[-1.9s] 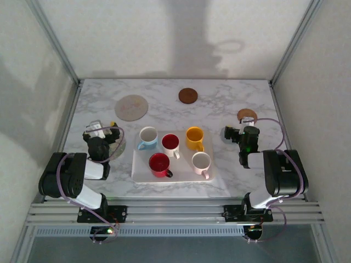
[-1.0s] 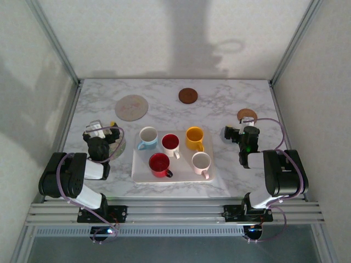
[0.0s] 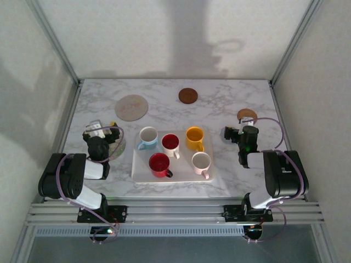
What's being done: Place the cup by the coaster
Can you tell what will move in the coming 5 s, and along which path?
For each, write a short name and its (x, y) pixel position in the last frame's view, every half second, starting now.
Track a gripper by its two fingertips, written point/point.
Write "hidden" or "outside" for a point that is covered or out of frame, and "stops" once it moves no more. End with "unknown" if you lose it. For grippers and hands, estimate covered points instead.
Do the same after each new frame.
robot's left gripper: (92, 128)/(111, 122) (86, 113)/(106, 107) (83, 95)/(104, 89) (100, 89)/(120, 86) (119, 100)/(137, 97) (130, 102)/(147, 100) (135, 105)/(150, 104) (136, 110)/(151, 109) (137, 110)/(149, 110) (140, 110)/(144, 110) (141, 109)/(141, 109)
robot's right gripper: (230, 127)/(248, 129) (231, 115)/(251, 117) (226, 114)/(246, 117) (218, 115)/(236, 119) (208, 118)/(225, 122) (204, 114)/(220, 120) (203, 115)/(219, 121) stops

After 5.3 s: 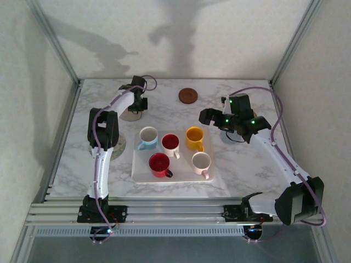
large beige round coaster: (130, 108) (133, 109) (142, 112) (150, 110) (153, 110) (155, 109) stops
robot's left gripper: (141, 109)/(141, 109) (145, 110)/(145, 110) (154, 112)/(154, 112) (162, 107)/(162, 107) (164, 111)/(166, 111) (162, 111)/(170, 111) (157, 106)/(171, 105) (143, 85)/(162, 83) (126, 110)/(146, 107) (114, 137)/(132, 131) (112, 144)/(127, 139)
robot's right gripper: (201, 118)/(218, 123) (201, 117)/(218, 122) (201, 117)/(218, 122) (202, 118)/(218, 123) (202, 118)/(218, 123) (202, 118)/(218, 123) (200, 117)/(217, 121) (198, 120)/(216, 124) (199, 129)/(215, 129) (191, 132)/(206, 128) (180, 134)/(195, 128)

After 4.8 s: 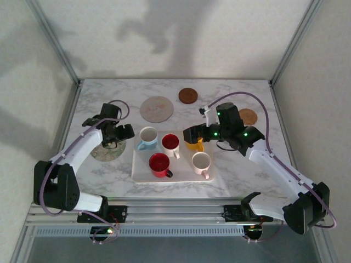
green floral round coaster: (107, 145) (107, 145) (107, 145) (106, 145) (105, 145) (108, 136) (111, 128) (114, 119) (116, 117) (118, 115) (119, 113)
robot's left gripper: (112, 141)/(129, 134) (113, 149)/(128, 144) (113, 150)/(125, 146) (115, 148)/(122, 146) (116, 146)/(117, 146) (116, 138)/(116, 138) (118, 126)/(119, 126) (123, 117)/(124, 117) (127, 115)/(127, 115) (129, 113)/(129, 113) (129, 111)/(133, 110)
robot's right gripper: (183, 134)/(198, 129) (176, 132)/(191, 127) (173, 130)/(188, 125) (173, 130)/(188, 125) (174, 130)/(189, 125) (176, 129)/(192, 124) (177, 129)/(193, 124) (175, 129)/(192, 125) (174, 129)/(191, 124) stops

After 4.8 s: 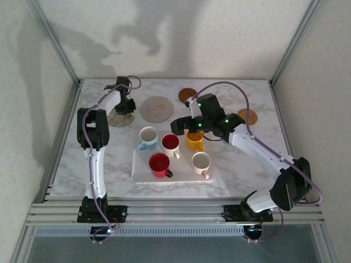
robot's left gripper: (129, 112)/(131, 112) (127, 112)/(134, 110) (125, 111)/(134, 108) (123, 111)/(135, 108) (114, 103)/(131, 98) (109, 89)/(127, 83) (113, 99)/(132, 99) (123, 106)/(141, 110) (123, 109)/(141, 113) (123, 109)/(141, 113) (125, 111)/(143, 115)
robot's right gripper: (173, 127)/(189, 123) (173, 127)/(190, 123) (170, 125)/(187, 121) (170, 126)/(186, 122) (170, 124)/(187, 120) (177, 120)/(195, 115) (182, 115)/(202, 110) (190, 106)/(205, 105) (192, 99)/(199, 99) (191, 95)/(191, 95) (190, 93)/(190, 93)

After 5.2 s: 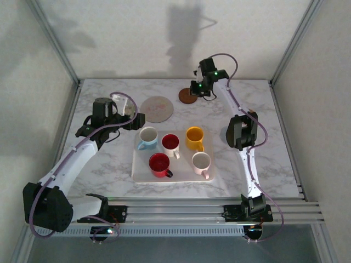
dark brown wooden coaster: (188, 96) (188, 96) (188, 96) (188, 97) (188, 99) (188, 105) (186, 109) (186, 111) stops
robot's left gripper: (125, 112)/(143, 116) (126, 113)/(143, 116) (125, 113)/(143, 116) (126, 115)/(144, 117) (126, 115)/(144, 118) (126, 117)/(143, 120) (125, 117)/(142, 119) (124, 116)/(142, 119) (123, 116)/(141, 119) (122, 112)/(141, 115) (124, 97)/(144, 102)
robot's right gripper: (191, 94)/(191, 94) (188, 97)/(188, 97) (188, 96)/(188, 96) (188, 98)/(188, 98) (188, 102)/(188, 102) (188, 109)/(188, 109) (186, 113)/(186, 113) (186, 115)/(186, 115) (186, 116)/(186, 116) (185, 107)/(185, 107) (197, 100)/(197, 100)

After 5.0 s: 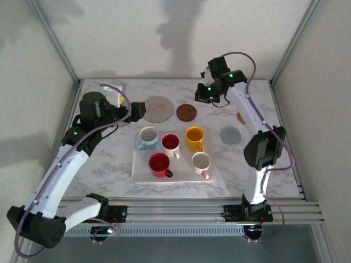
small blue-grey coaster: (230, 135) (230, 135) (230, 135) (230, 135) (230, 135) (226, 130) (222, 125) (215, 120) (209, 115) stops
robot's left gripper: (124, 97)/(144, 102) (142, 104)/(160, 112) (159, 111)/(176, 121) (164, 116)/(180, 126) (166, 115)/(182, 125) (162, 113)/(179, 123) (157, 111)/(174, 121) (152, 111)/(169, 119) (147, 112)/(165, 120) stops
robot's right gripper: (197, 100)/(197, 100) (218, 119)/(218, 119) (233, 132)/(233, 132) (232, 136)/(232, 136) (231, 140)/(231, 140) (228, 136)/(228, 136) (222, 129)/(222, 129) (213, 121)/(213, 121) (209, 117)/(209, 117) stops

